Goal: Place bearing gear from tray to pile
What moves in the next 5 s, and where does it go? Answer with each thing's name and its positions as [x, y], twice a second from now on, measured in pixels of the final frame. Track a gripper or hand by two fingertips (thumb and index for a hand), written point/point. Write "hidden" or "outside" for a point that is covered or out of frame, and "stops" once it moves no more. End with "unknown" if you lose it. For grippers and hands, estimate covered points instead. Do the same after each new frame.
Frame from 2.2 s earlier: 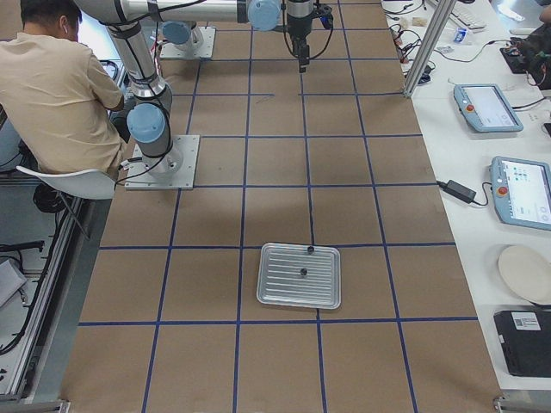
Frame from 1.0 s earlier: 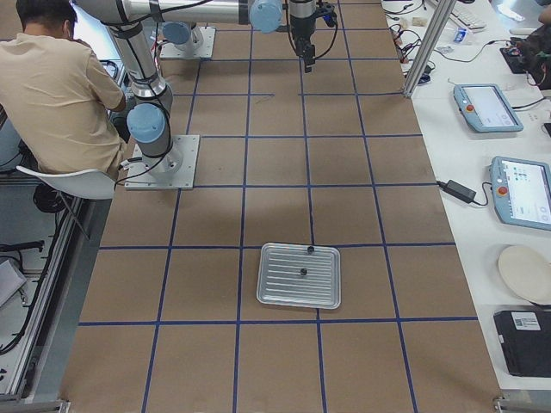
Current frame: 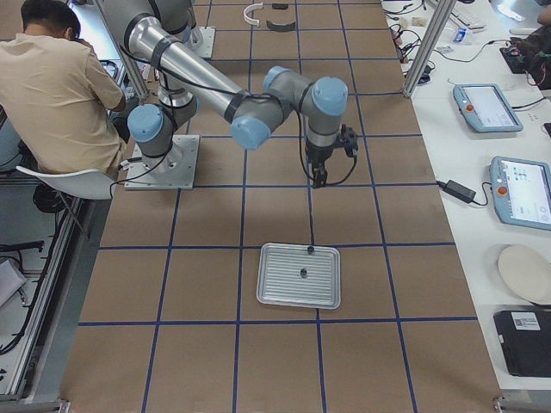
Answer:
small black bearing gear: [303, 272] hidden hidden hidden hidden hidden hidden [315, 246] [314, 182] [313, 118] [302, 106]
robot's right gripper: [312, 171]/[317, 195] [301, 241]/[307, 267] [300, 259]/[306, 283] [301, 260]/[306, 282] [301, 263]/[306, 281] [302, 268]/[304, 278] [302, 269]/[304, 276] [316, 239]/[318, 246] [322, 163]/[324, 168] [310, 110]/[311, 115] [294, 88]/[294, 92]

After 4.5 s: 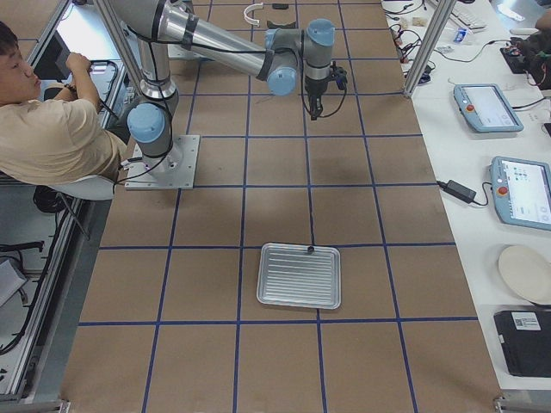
small black bearing gear: [313, 118] [302, 106] [290, 93] hidden hidden hidden [285, 88] [285, 87] [285, 87] [285, 86] hidden
human hand on the right: [68, 60]/[74, 54] [68, 61]/[74, 55] [67, 62]/[73, 56] [66, 68]/[73, 62] [63, 78]/[72, 73] [61, 88]/[71, 85] [62, 96]/[72, 95] [63, 103]/[72, 102] [65, 112]/[72, 108] [67, 120]/[72, 114] [66, 122]/[72, 116]
robot's left gripper: outside outside outside outside outside/[293, 11] [283, 53]/[284, 65] [283, 75]/[284, 88] [286, 77]/[287, 89] [285, 80]/[286, 88] [286, 81]/[286, 84] [292, 66]/[292, 70]
robot's right gripper: [310, 110]/[311, 115] [294, 88]/[294, 92] [284, 83]/[284, 87] [294, 79]/[294, 89] [311, 81]/[317, 96] [321, 130]/[332, 146] [308, 191]/[325, 208] [303, 230]/[326, 243] [305, 244]/[331, 249] [304, 248]/[330, 249] [304, 248]/[329, 250]

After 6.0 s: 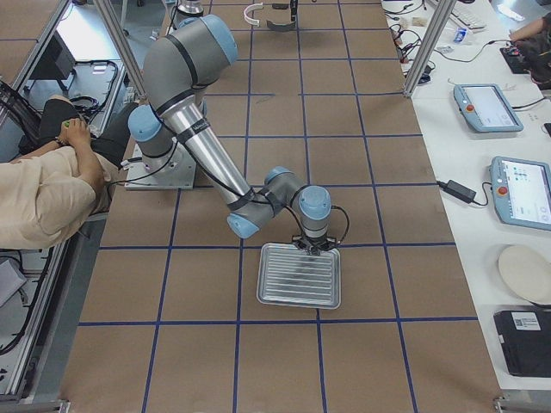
small black bearing gear: [311, 250] [312, 224] [313, 199] [309, 165] [295, 114] [282, 88] stops
human hand on the right: [65, 127]/[71, 120] [66, 124]/[72, 118] [67, 122]/[74, 115] [69, 119]/[77, 111] [73, 112]/[82, 104] [76, 110]/[84, 102] [75, 110]/[84, 102] [75, 110]/[84, 102] [74, 105]/[82, 97] [71, 98]/[79, 91] [70, 92]/[77, 85]
robot's left gripper: [294, 16]/[294, 19] [286, 7]/[285, 10] [283, 8]/[283, 11] outside/[288, 5] outside outside outside outside [287, 19]/[287, 30] [284, 65]/[284, 77] [282, 74]/[284, 87]
robot's right gripper: [309, 252]/[320, 253] [308, 254]/[315, 255] [313, 225]/[319, 227] [306, 163]/[310, 166] [295, 113]/[297, 116] [279, 85]/[280, 89] [280, 80]/[280, 84] [298, 76]/[300, 90] [304, 84]/[308, 101] [304, 63]/[308, 80] [302, 59]/[305, 75]

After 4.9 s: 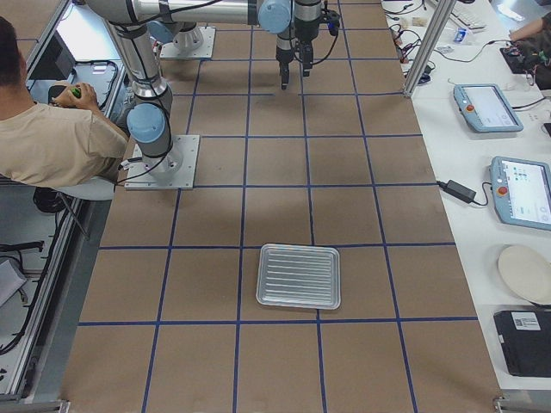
small black bearing gear: [283, 88] [283, 88] [283, 87] [284, 75] hidden hidden hidden hidden hidden hidden hidden
human hand on the right: [70, 92]/[77, 85] [72, 91]/[79, 84] [73, 90]/[82, 83] [73, 90]/[82, 84] [78, 89]/[87, 84] [84, 88]/[93, 84] [83, 80]/[91, 76] [80, 71]/[87, 66] [82, 69]/[89, 65] stops
robot's left gripper: [283, 73]/[284, 85] [284, 79]/[286, 91] [283, 83]/[284, 88] [285, 77]/[286, 80] [279, 46]/[279, 49] [275, 17]/[275, 20] [278, 0]/[277, 2] [285, 1]/[284, 3] [283, 4]/[282, 7] [284, 2]/[281, 8] outside/[284, 4]

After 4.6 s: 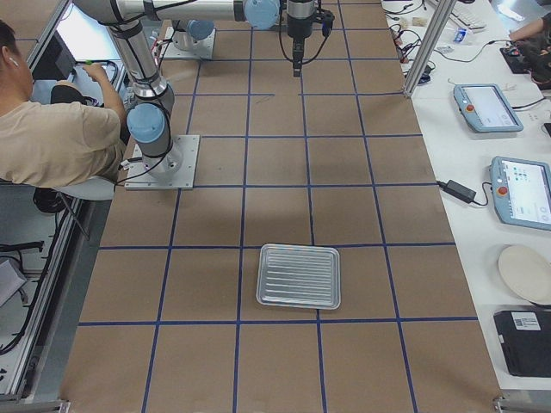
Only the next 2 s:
robot's left gripper: outside/[281, 7] outside/[287, 0] outside outside outside

